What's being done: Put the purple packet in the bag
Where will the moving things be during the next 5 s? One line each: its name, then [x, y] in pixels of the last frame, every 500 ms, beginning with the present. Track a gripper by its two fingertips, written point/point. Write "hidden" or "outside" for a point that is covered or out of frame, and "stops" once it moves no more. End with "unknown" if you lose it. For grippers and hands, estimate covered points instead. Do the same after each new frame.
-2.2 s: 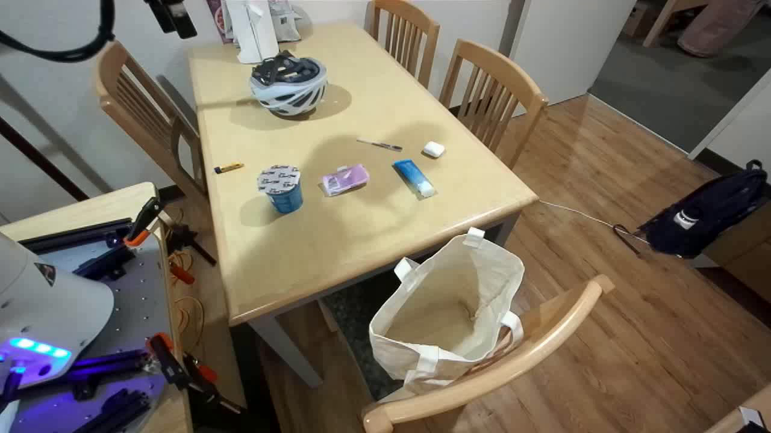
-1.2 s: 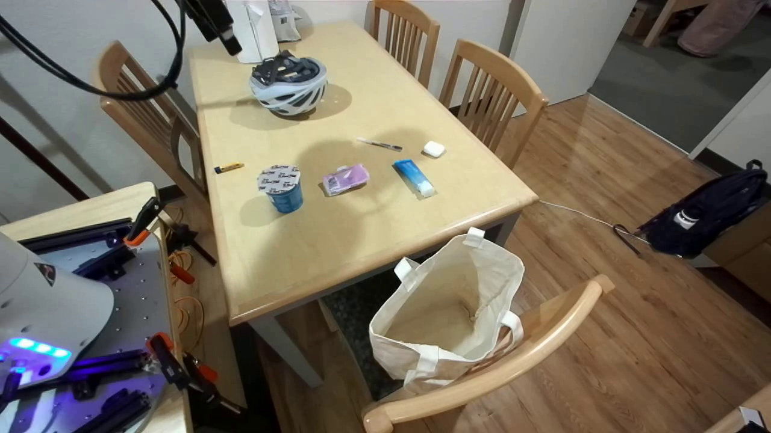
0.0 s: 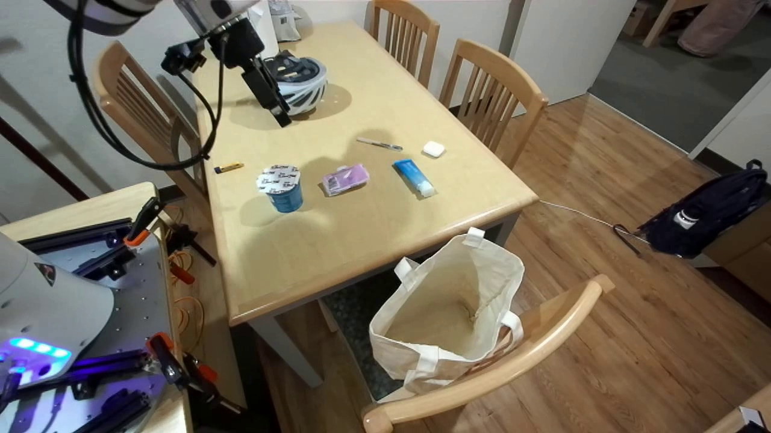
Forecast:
gripper: [288, 124]/[288, 112] [299, 129]/[293, 114] [313, 159]/[295, 142] [313, 162]/[295, 145] [327, 170]/[305, 153] [331, 176]/[307, 157] [343, 181]/[325, 164] [338, 181]/[324, 164] [337, 192]/[321, 173] [331, 183]/[317, 164] [331, 188]/[322, 178]

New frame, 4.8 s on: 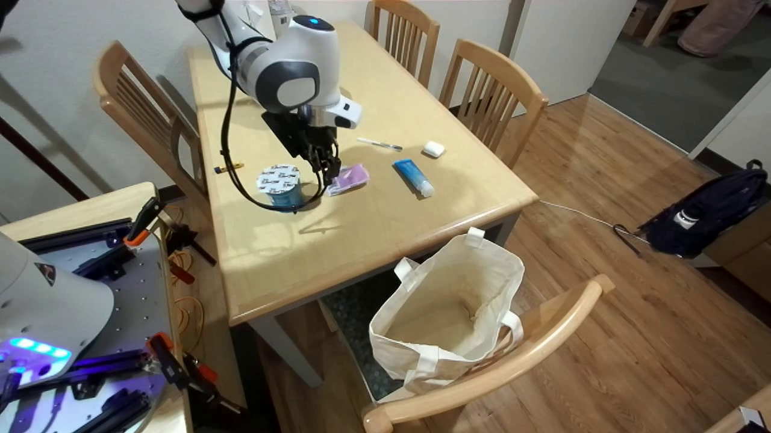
purple packet: [345, 180] [345, 180] [345, 180] [345, 180] [345, 180] [345, 180] [345, 180] [345, 180] [347, 178] [352, 177] [363, 170]
gripper: [327, 184]/[317, 171] [337, 186]/[322, 173] [346, 184]/[325, 169] [356, 185]/[336, 170] [356, 185]/[338, 167] [351, 182]/[337, 161] [349, 185]/[334, 164] [347, 184]/[333, 162] [340, 190]/[330, 173] [340, 183]/[337, 177] [355, 170]/[354, 169]

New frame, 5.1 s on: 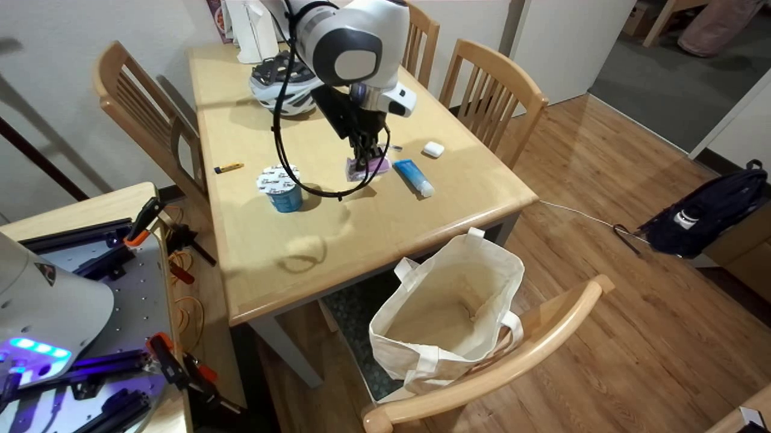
purple packet: [367, 167] [373, 174] [364, 184] [345, 197] [345, 197] [345, 197] [343, 196] [339, 193] [354, 198] [384, 212] [418, 228]
gripper: [359, 170]/[358, 168] [367, 183]/[367, 181] [355, 182]/[353, 178] [345, 199]/[331, 185] [361, 216]/[334, 194] [360, 196]/[331, 176] [352, 199]/[323, 181] [347, 207]/[328, 196] [356, 207]/[352, 204] [384, 212]/[384, 212] [426, 231]/[426, 231]

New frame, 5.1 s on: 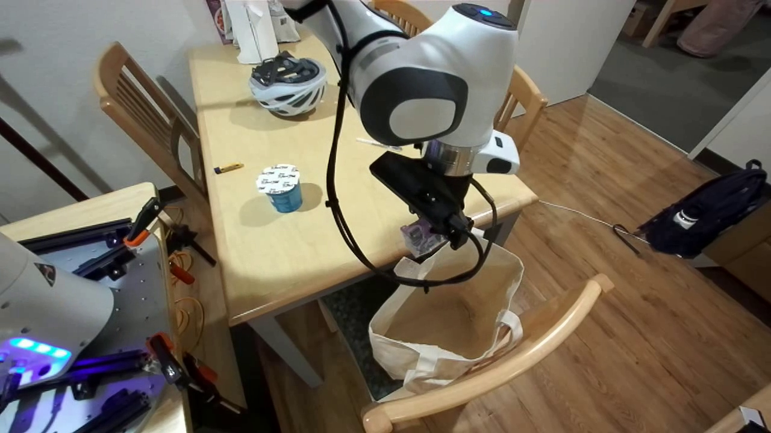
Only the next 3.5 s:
purple packet: [428, 232] [431, 239] [438, 275] hidden hidden hidden [426, 345] [426, 345]
gripper: [431, 238]/[431, 238] [436, 242]/[436, 242] [443, 279]/[443, 279] [432, 310]/[432, 310] [444, 320]/[431, 304] [473, 314]/[444, 285] [503, 280]/[465, 251] [492, 222]/[453, 198]

